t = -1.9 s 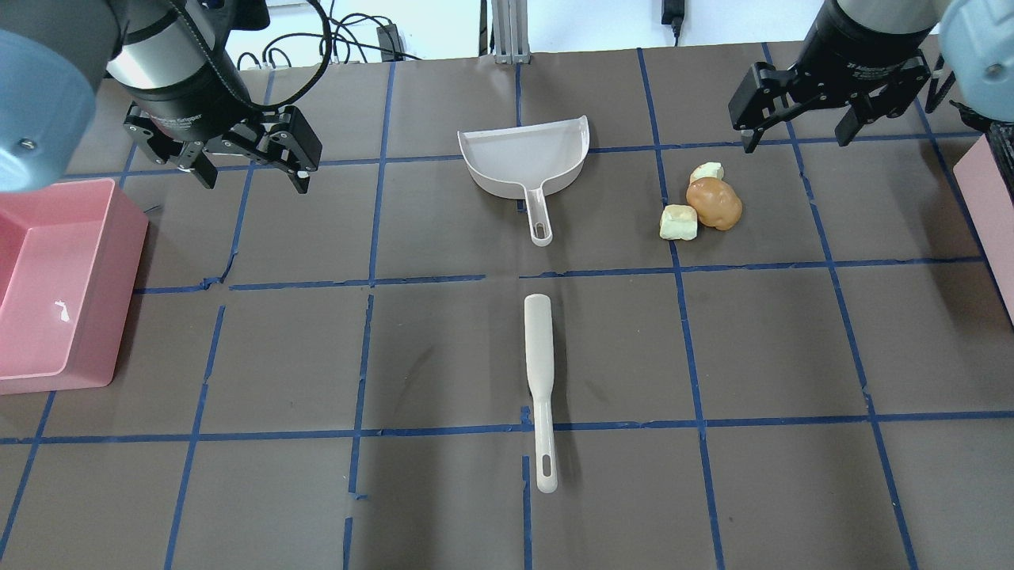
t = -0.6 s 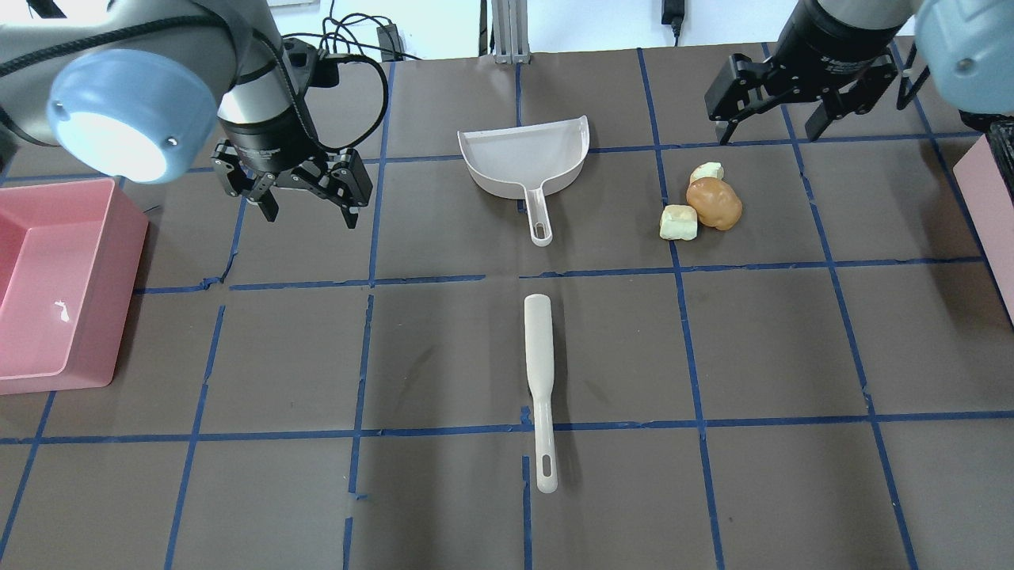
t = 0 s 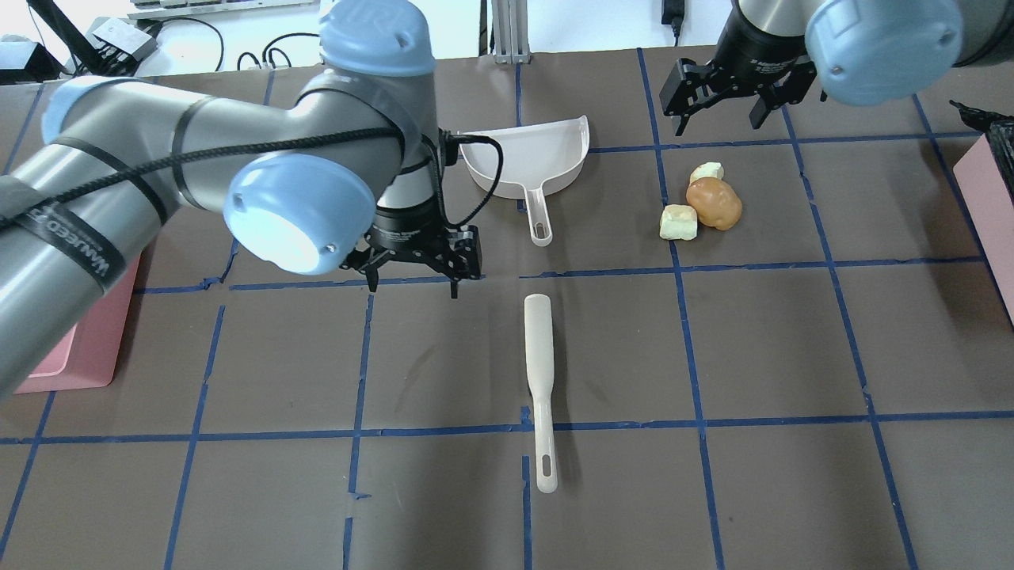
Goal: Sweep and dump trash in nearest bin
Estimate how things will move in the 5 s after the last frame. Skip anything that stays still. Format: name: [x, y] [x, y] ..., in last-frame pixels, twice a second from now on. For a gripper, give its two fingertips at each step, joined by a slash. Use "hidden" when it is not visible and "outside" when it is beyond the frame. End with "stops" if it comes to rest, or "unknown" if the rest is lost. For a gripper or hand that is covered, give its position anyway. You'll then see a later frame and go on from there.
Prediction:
white hand brush: [542, 388] [542, 388] [542, 388] [542, 388] [544, 388] [550, 388] [546, 371] [489, 284] [441, 232] [396, 191] [351, 149]
robot's left gripper: [382, 288]/[455, 293] [467, 379]/[539, 386] [509, 434]/[577, 443] [522, 453]/[582, 461] [531, 459]/[576, 466] [544, 461]/[564, 464] [538, 446]/[559, 449] [483, 391]/[506, 391] [377, 265]/[402, 265] [310, 233]/[334, 235] [306, 232]/[330, 235]
robot's right gripper: [678, 131]/[749, 126] [663, 145]/[732, 133] [677, 150]/[746, 140] [678, 161]/[746, 151] [679, 165]/[748, 155] [682, 166]/[753, 154] [680, 160]/[750, 148] [672, 165]/[741, 153] [603, 190]/[668, 180] [530, 213]/[592, 203] [514, 221]/[573, 212]

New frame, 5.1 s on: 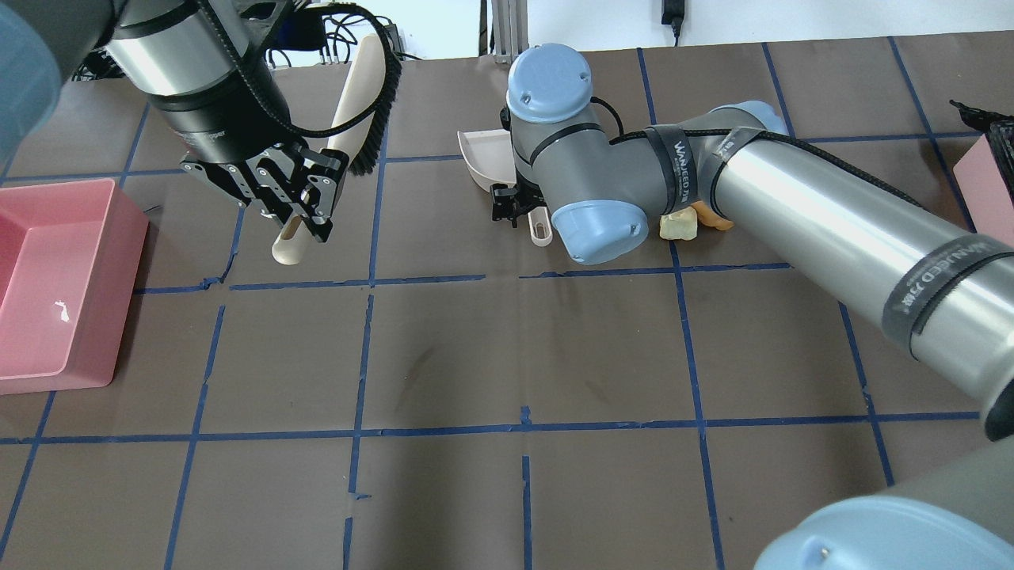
white hand brush: [341, 139] [339, 138] [337, 138] [337, 139] [337, 140] [337, 141] [337, 141] [338, 143] [339, 144] [356, 151] [394, 155]
white dustpan: [526, 168] [526, 168] [526, 168] [526, 168] [526, 168] [526, 168] [526, 166] [531, 154] [576, 118] [689, 102] [804, 121]
robot's left gripper: [306, 232]/[330, 235] [302, 231]/[326, 234] [300, 231]/[325, 234] [300, 232]/[325, 235] [300, 234]/[325, 237] [300, 235]/[325, 238] [300, 236]/[324, 239] [299, 237]/[324, 240] [299, 239]/[323, 243] [323, 241]/[348, 243] [374, 242]/[399, 244]
robot's right gripper: [516, 222]/[574, 213] [510, 218]/[567, 211] [514, 227]/[569, 222] [520, 227]/[565, 223] [518, 228]/[561, 224] [523, 232]/[559, 229] [532, 233]/[552, 231] [539, 218]/[559, 216] [617, 176]/[639, 171] [760, 156]/[781, 145] [943, 158]/[957, 143]

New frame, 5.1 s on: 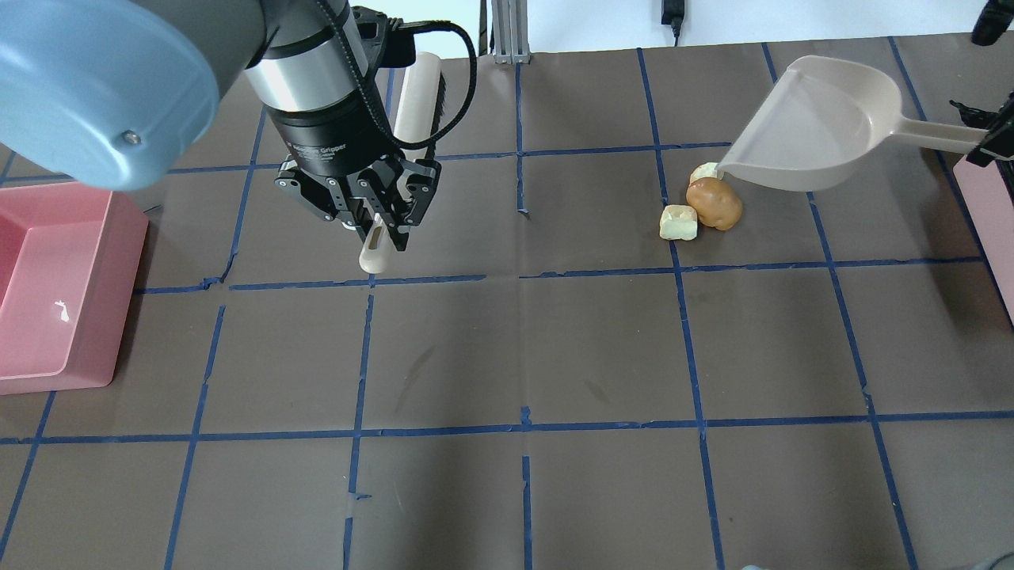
white hand brush: [404, 155] [456, 167] [507, 178] [581, 190] [644, 207] [661, 228] [670, 244] [677, 242] [688, 235] [702, 231] [716, 226]
white dustpan: [830, 127] [833, 156] [835, 185] [832, 202] [825, 207] [820, 212] [812, 213] [806, 208] [802, 205] stops
robot's left gripper: [379, 243]/[404, 244] [388, 244]/[413, 245] [470, 257]/[493, 259] [589, 264]/[610, 265] [658, 280]/[678, 277] [694, 291]/[712, 285] [710, 304]/[727, 297] [715, 300]/[731, 292] [721, 292]/[738, 285] [723, 291]/[741, 286] [731, 290]/[750, 287]
robot's right gripper: [972, 162]/[982, 144] outside/[1012, 151] [983, 179]/[977, 160] [965, 187]/[960, 169] [956, 192]/[951, 175] [948, 199]/[943, 182] [939, 196]/[933, 179] [932, 192]/[926, 174] [925, 188]/[921, 170] stops

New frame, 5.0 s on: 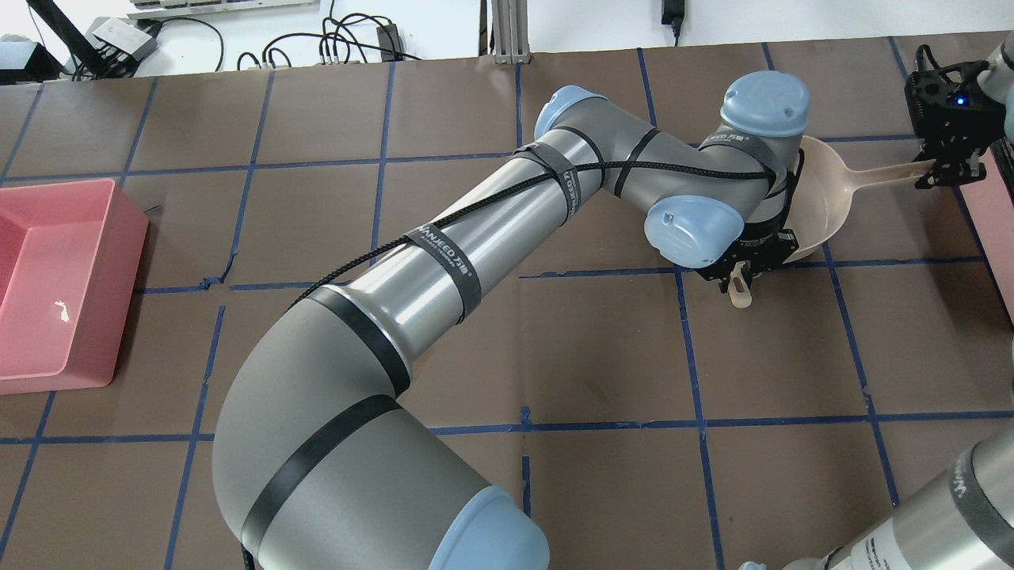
white hand brush: [715, 226] [748, 228] [777, 234] [779, 223] [782, 212] [691, 199] [585, 278] [544, 332] [535, 355] [528, 376] [528, 378]
white dustpan: [799, 201] [799, 201] [799, 201] [799, 197] [799, 192] [805, 178] [857, 152] hidden hidden hidden hidden
round brown potato: hidden hidden hidden hidden hidden [816, 161] [868, 142] hidden hidden hidden hidden
pale yellow square chunk: hidden hidden hidden hidden hidden [789, 211] [835, 189] hidden hidden hidden hidden
small pale yellow chunk: hidden hidden hidden hidden hidden [772, 155] [823, 131] hidden hidden hidden hidden
robot's left gripper: [731, 290]/[749, 287] [743, 297]/[762, 297] [757, 300]/[776, 305] [756, 295]/[776, 301] [759, 278]/[780, 284] [664, 267]/[686, 272] [550, 351]/[572, 354] [513, 432]/[533, 434] [511, 442]/[531, 443] stops
robot's right gripper: [923, 188]/[918, 170] [922, 189]/[918, 171] [921, 189]/[917, 172] [921, 190]/[918, 172] [918, 187]/[915, 170] [921, 184]/[919, 166] [975, 179]/[976, 160] outside outside outside outside

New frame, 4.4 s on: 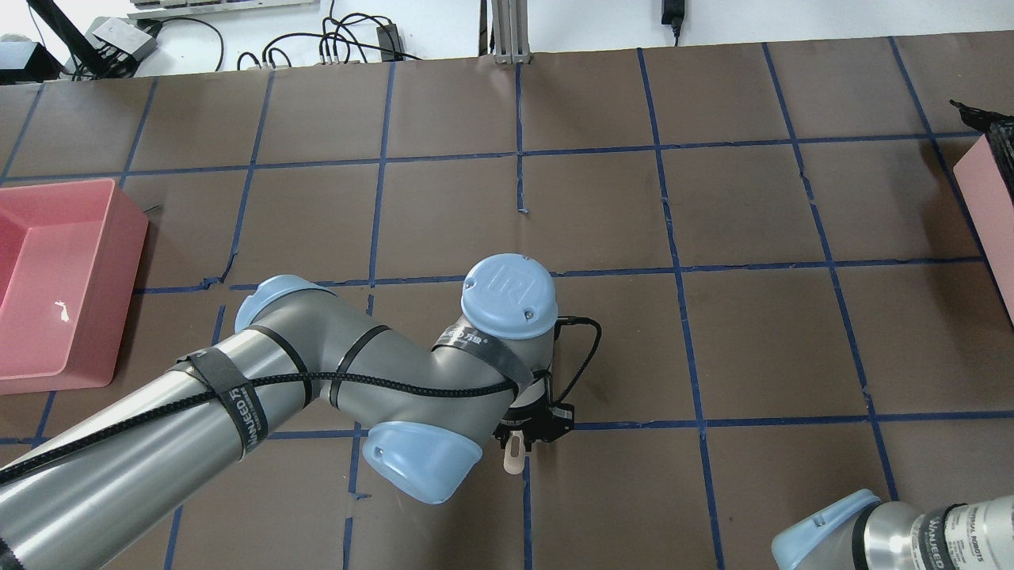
white dustpan: hidden hidden hidden hidden hidden [1008, 76] [925, 75] [813, 73] [729, 90] [644, 113] [589, 139]
robot's left gripper: [512, 444]/[532, 446] [513, 446]/[532, 448] [509, 448]/[535, 450] [490, 445]/[551, 450] [489, 414]/[557, 419] [445, 295]/[523, 299] [403, 229]/[483, 235] [326, 205]/[406, 203] [286, 195]/[368, 189] [257, 193]/[342, 191] [265, 195]/[349, 192]
robot's right gripper: outside outside outside outside outside outside outside [919, 110]/[937, 94] [804, 143]/[824, 132] [694, 169]/[717, 162] [594, 209]/[616, 205]

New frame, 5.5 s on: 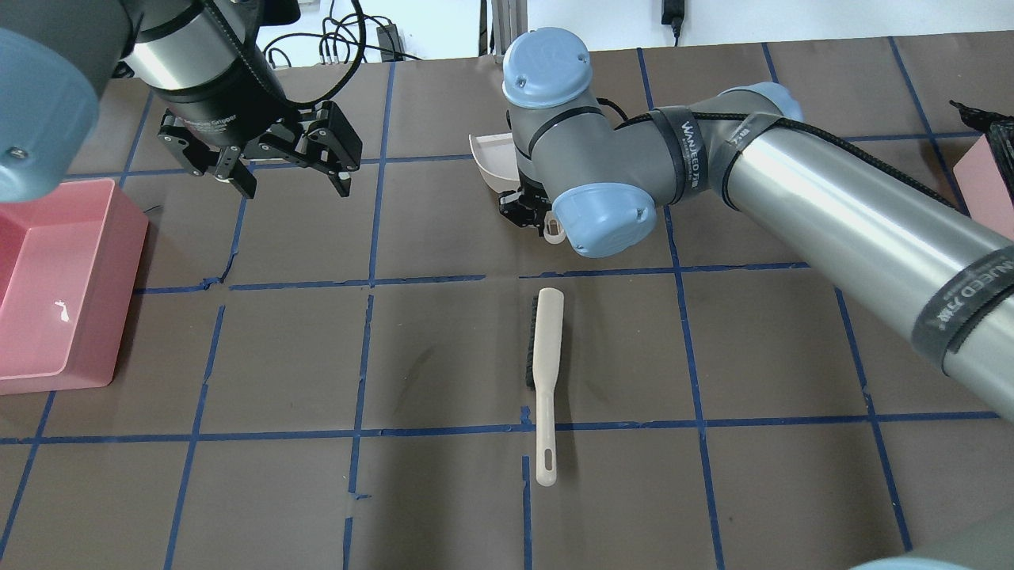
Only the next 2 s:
white hand brush: [545, 382] [566, 384] [585, 386] stops
white dustpan: [535, 168] [526, 180] [517, 192] stops
robot's right gripper: [543, 232]/[564, 229] [524, 243]/[545, 241] [517, 249]/[539, 247] [519, 229]/[577, 221] [590, 190]/[660, 181]

